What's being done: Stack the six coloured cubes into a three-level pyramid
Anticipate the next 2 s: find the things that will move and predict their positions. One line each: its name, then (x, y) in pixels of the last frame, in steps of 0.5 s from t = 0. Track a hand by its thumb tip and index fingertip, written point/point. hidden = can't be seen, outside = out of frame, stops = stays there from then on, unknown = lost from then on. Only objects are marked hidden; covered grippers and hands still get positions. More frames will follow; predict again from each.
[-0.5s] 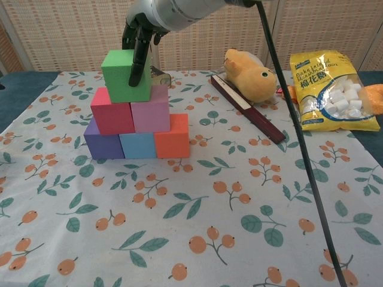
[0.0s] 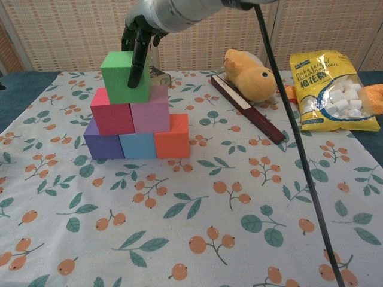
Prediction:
black five-fingered robot hand: (132, 86)/(125, 57) (135, 88)/(122, 47) (162, 66)/(153, 27) (262, 42)/(268, 4) (348, 41)/(371, 0)

